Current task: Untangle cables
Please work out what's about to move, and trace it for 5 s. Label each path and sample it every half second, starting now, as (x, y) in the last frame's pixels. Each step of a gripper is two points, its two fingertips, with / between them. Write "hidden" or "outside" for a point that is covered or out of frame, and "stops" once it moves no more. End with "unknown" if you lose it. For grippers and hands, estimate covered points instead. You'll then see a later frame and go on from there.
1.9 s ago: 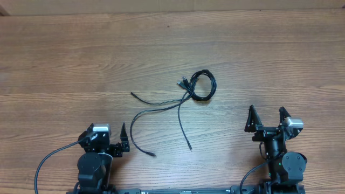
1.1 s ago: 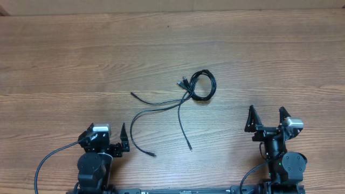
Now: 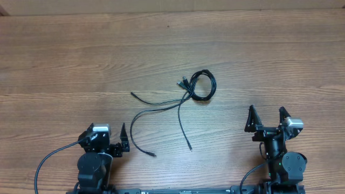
robot's left gripper: (95, 124)/(123, 124) (95, 124)/(123, 124) (95, 124)/(123, 124) (95, 125)/(123, 125) (95, 125)/(123, 125) (94, 123)/(123, 123) (109, 109)/(138, 119) (91, 100)/(129, 115) (104, 68)/(137, 88) (100, 28)/(140, 61) (92, 12)/(137, 40)
robot's right gripper: (252, 107)/(280, 108) (252, 107)/(280, 108) (251, 108)/(279, 108) (266, 115)/(301, 110) (279, 106)/(318, 104) (278, 97)/(318, 92) (275, 100)/(313, 96) (294, 105)/(337, 104) (279, 68)/(317, 74) (283, 70)/(323, 74) (285, 72)/(326, 76)

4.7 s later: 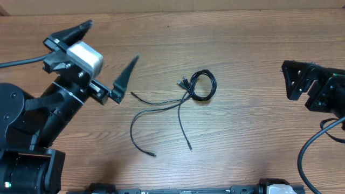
black cable bundle: (185, 99) (185, 99) (185, 99) (185, 99) (185, 99) (185, 99) (185, 99) (185, 99) (185, 98) (188, 93) (205, 76)
robot's left gripper: (92, 25)/(134, 55) (126, 10)/(167, 41) (175, 20)/(199, 46) (171, 51)/(189, 73) (158, 69)/(172, 88) (163, 63)/(178, 80) (162, 61)/(178, 76) stops
robot's right gripper: (284, 71)/(324, 75) (287, 72)/(328, 77) (282, 73)/(322, 79) (251, 74)/(280, 83) (227, 85)/(256, 88) (213, 93)/(241, 96) (203, 91)/(227, 95) (203, 93)/(217, 95) (208, 91)/(210, 92) (209, 89)/(209, 89) (227, 65)/(227, 65)

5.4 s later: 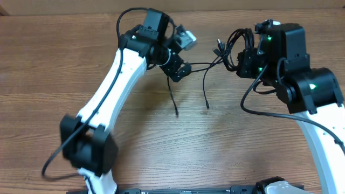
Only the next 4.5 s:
black cable bundle: (219, 62) (220, 68) (225, 72) (234, 73) (243, 76) (240, 100) (233, 121) stops
robot's left gripper: (177, 52)/(193, 73) (198, 53)/(203, 84) (188, 53)/(192, 81) (197, 55)/(199, 83) (204, 58)/(206, 86) (207, 62)/(209, 90) (211, 68)/(213, 93) (204, 57)/(213, 81) (200, 57)/(211, 79) (200, 57)/(211, 79)
robot's right gripper: (242, 60)/(242, 60) (237, 66)/(237, 66) (241, 72)/(241, 72) (250, 72)/(250, 72) (262, 68)/(263, 68) (262, 67)/(265, 67) (258, 68)/(263, 67) (254, 92)/(284, 98) (253, 105)/(283, 116) (266, 113)/(281, 121)

